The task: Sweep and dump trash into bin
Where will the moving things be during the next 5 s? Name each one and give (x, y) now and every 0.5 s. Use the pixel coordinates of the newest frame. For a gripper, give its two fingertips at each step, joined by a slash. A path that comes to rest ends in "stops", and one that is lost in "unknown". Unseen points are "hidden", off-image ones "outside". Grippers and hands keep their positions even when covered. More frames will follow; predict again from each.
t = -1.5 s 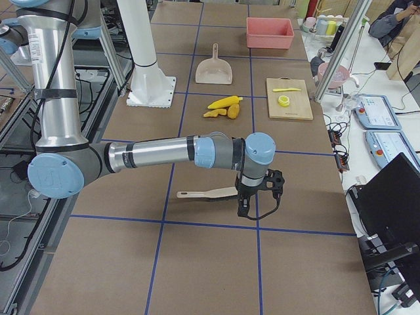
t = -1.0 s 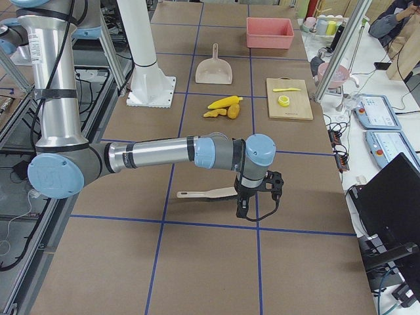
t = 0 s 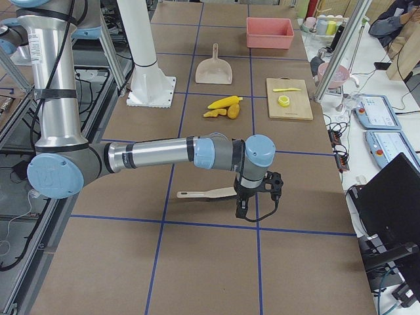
robot's left gripper: outside/(235, 6) outside/(235, 6) outside/(235, 5) outside/(233, 5) outside/(233, 5) outside/(233, 3) outside outside/(236, 1) (246, 6)/(238, 11) (246, 14)/(236, 18) (246, 19)/(234, 21)
robot's right gripper: (240, 192)/(239, 214) (237, 190)/(236, 212) (230, 189)/(229, 211) (211, 187)/(209, 209) (198, 186)/(195, 208) (195, 184)/(192, 203) (196, 183)/(191, 201) (191, 185)/(187, 203) (188, 188)/(187, 206) (187, 192)/(186, 208) (187, 194)/(187, 205)

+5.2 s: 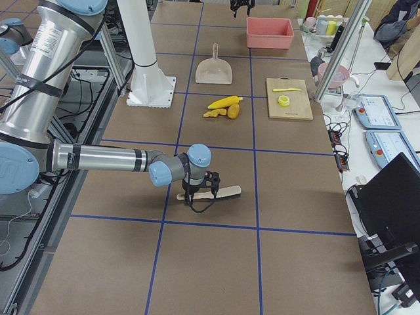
beige hand brush: (211, 194) (215, 191) (219, 185) (227, 158) (233, 135) (227, 126) (225, 122) (225, 119) (226, 117) stops
robot's left gripper: (246, 21)/(233, 23) (241, 32)/(227, 33) (231, 44)/(217, 43) (226, 47)/(213, 46) (227, 52)/(215, 51) (227, 55)/(215, 55) (225, 57)/(213, 57) (225, 58)/(213, 57) (225, 56)/(212, 55) (222, 53)/(210, 52) (221, 53)/(209, 52)
robot's right gripper: (188, 195)/(187, 204) (188, 194)/(188, 199) (193, 184)/(193, 190) (201, 158)/(202, 163) (205, 137)/(207, 142) (200, 129)/(202, 133) (200, 123)/(200, 127) (200, 118)/(201, 122) stops

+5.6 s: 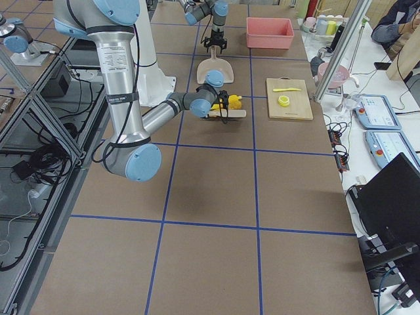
beige hand brush: (226, 114) (222, 108) (219, 102) (216, 97) (214, 92) (213, 88) (215, 86) (218, 85) (217, 82) (214, 80) (213, 78)
yellow toy corn cob: (224, 101) (222, 96) (219, 92) (217, 88) (216, 85) (215, 81) (214, 80) (214, 80) (212, 78) (210, 76) (208, 74)
toy ginger root: (215, 108) (213, 106) (211, 104) (209, 101) (208, 97) (206, 94) stops
orange-brown toy potato: (235, 106) (233, 101) (231, 96) (230, 92) (229, 89) (229, 86) (228, 85) (228, 85) (228, 83) (228, 80) (228, 77)
robot's right gripper: (201, 113)/(202, 118) (199, 108)/(199, 112) (197, 102)/(197, 107) (192, 95)/(192, 99) (190, 89)/(190, 93) (190, 85)/(190, 89) (192, 85)/(192, 88) (196, 87)/(197, 91) (194, 90)/(195, 93) (192, 88)/(194, 91) (193, 82)/(195, 85)

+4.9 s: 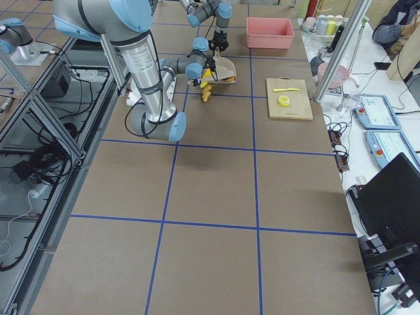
beige hand brush: (213, 78) (216, 79) (220, 80) (220, 88) (219, 97) (219, 99) (221, 100) (232, 96) (228, 87) (216, 80) (203, 85)
robot's right gripper: (193, 83)/(194, 86) (194, 78)/(195, 82) (200, 77)/(201, 81) (200, 85)/(200, 89) (193, 91)/(191, 94) (194, 90)/(192, 93) (207, 89)/(206, 93) (211, 89)/(210, 94) (209, 87)/(210, 92) (188, 84)/(189, 89) (161, 99)/(163, 104)

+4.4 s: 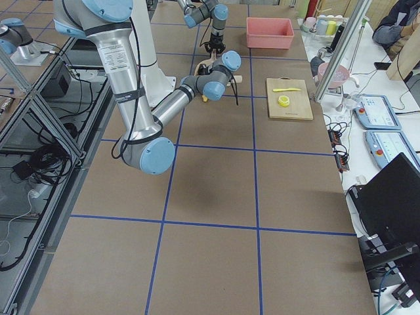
beige hand brush: (220, 78) (207, 84) (193, 90) (185, 94) (188, 94) (192, 92) (197, 89) (202, 86) (208, 82) (204, 87) (197, 93)
toy ginger root: (206, 93) (206, 93) (206, 93) (206, 93) (206, 92) (209, 91) (211, 90) (213, 90) (215, 89) (216, 88) (217, 86)
robot's right gripper: (198, 82)/(199, 87) (166, 96)/(168, 101) (158, 99)/(160, 104) (162, 97)/(164, 102) (165, 100)/(167, 105) (169, 98)/(170, 103) (173, 93)/(175, 97) (179, 87)/(181, 91) (186, 84)/(187, 89) (184, 93)/(185, 98) (175, 96)/(176, 101)

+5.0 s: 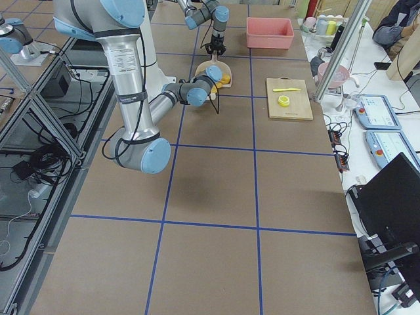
beige hand brush: (196, 94) (198, 92) (199, 90) (201, 88) (204, 86) (207, 82) (209, 78) (208, 77) (208, 73) (216, 75) (227, 79)
toy ginger root: (217, 86) (218, 86) (218, 85) (219, 85) (221, 85) (222, 84) (224, 83) (224, 82) (224, 81) stops
orange-brown toy potato: (223, 79) (223, 79) (223, 79) (223, 79) (223, 78) (223, 76) (223, 74) (224, 73) stops
robot's right gripper: (174, 96)/(175, 101) (171, 96)/(172, 101) (173, 90)/(174, 94) (178, 87)/(179, 91) (180, 84)/(181, 89) (182, 79)/(183, 84) (184, 76)/(185, 81) (184, 71)/(185, 76) (185, 70)/(186, 74) (193, 69)/(193, 73) (203, 74)/(204, 79)

